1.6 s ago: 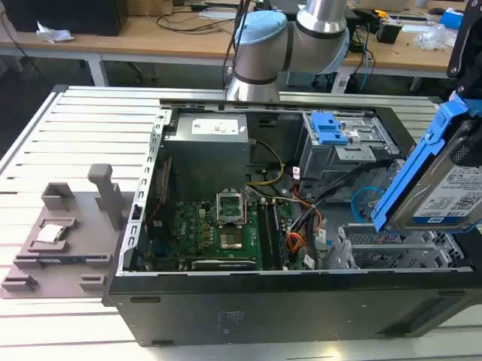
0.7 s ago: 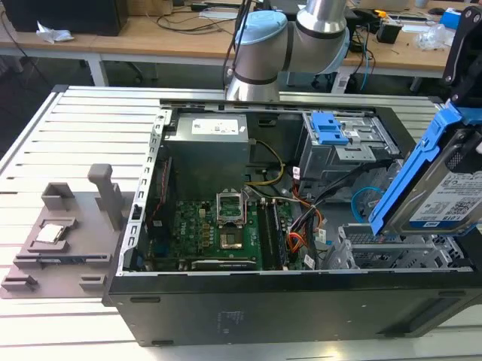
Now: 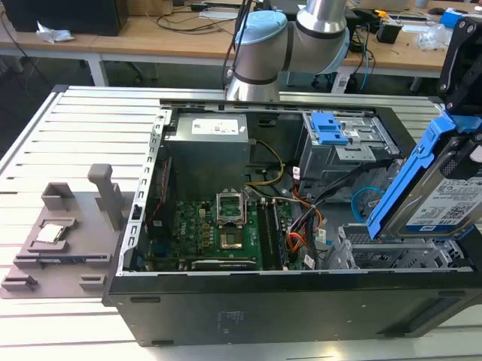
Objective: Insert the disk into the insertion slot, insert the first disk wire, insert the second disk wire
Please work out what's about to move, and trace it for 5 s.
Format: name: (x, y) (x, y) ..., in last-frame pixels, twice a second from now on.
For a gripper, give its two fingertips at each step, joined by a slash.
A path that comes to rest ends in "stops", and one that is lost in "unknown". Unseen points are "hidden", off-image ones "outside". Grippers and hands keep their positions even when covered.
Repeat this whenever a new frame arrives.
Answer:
hard disk in blue caddy: (454, 180) (451, 184) (447, 188) (444, 191) (442, 194) (440, 197) (438, 199) (437, 201) (436, 202) (436, 202) (430, 200)
gripper: (435, 150)/(450, 172) (431, 155)/(446, 177) (428, 159)/(442, 181) (425, 163)/(439, 184) (422, 167)/(435, 189) (420, 170)/(433, 191) (418, 173)/(431, 194) (416, 176)/(428, 197) (415, 177)/(427, 198) (417, 174)/(430, 195) (414, 169)/(427, 190)

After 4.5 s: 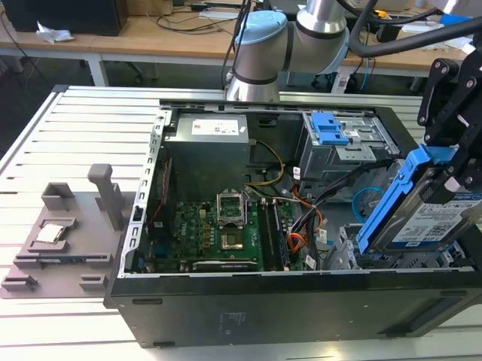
hard disk in blue caddy: (436, 202) (430, 200) (425, 199) (419, 198) (413, 196) (409, 203) (404, 210) (400, 216) (398, 219) (398, 220) (392, 229)
gripper: (417, 174)/(430, 195) (414, 169)/(427, 190) (402, 160)/(413, 179) (399, 165)/(409, 184) (393, 174)/(402, 193) (389, 180)/(398, 199) (384, 188)/(392, 207) (378, 198)/(385, 216) stops

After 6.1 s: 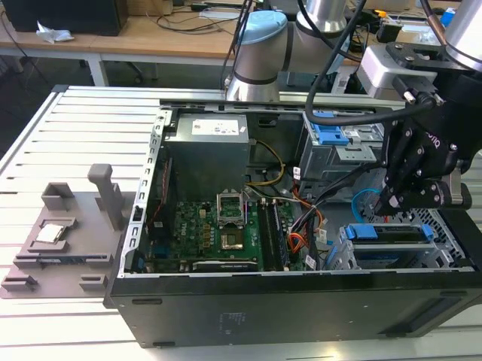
gripper: (379, 205)/(382, 212) (381, 208)/(381, 209) (381, 208)/(381, 209) (386, 208)/(386, 208) (394, 207)/(394, 207) (395, 207)/(395, 207) (395, 207)/(395, 207) (395, 207)/(395, 207) (392, 200)/(399, 214) (406, 194)/(413, 207) (398, 192)/(404, 204)

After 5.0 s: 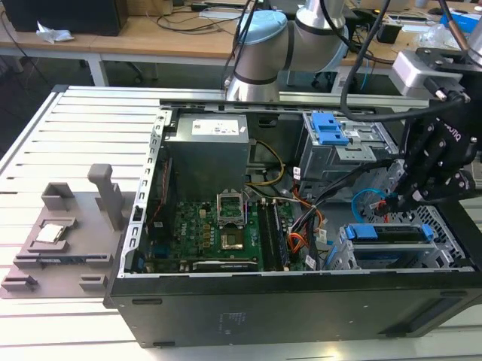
gripper: (398, 192)/(404, 204) (396, 195)/(402, 208) (396, 196)/(401, 207) (397, 199)/(399, 203) (397, 200)/(399, 204) (401, 206)/(403, 210) (404, 212)/(406, 216) (404, 214)/(406, 218) (404, 215)/(406, 219) stops

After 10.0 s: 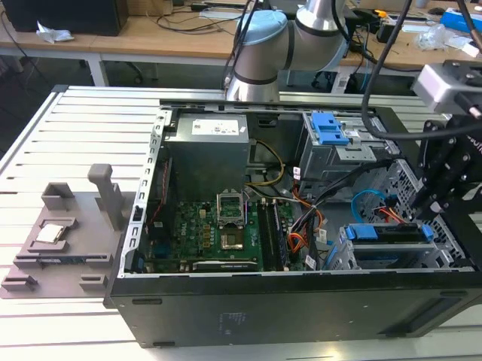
gripper: (416, 205)/(421, 214) (419, 201)/(424, 210) (419, 202)/(423, 208) (423, 203)/(423, 203) (427, 197)/(428, 197) (431, 193)/(431, 193) (435, 187)/(436, 188) (437, 184)/(438, 185) stops

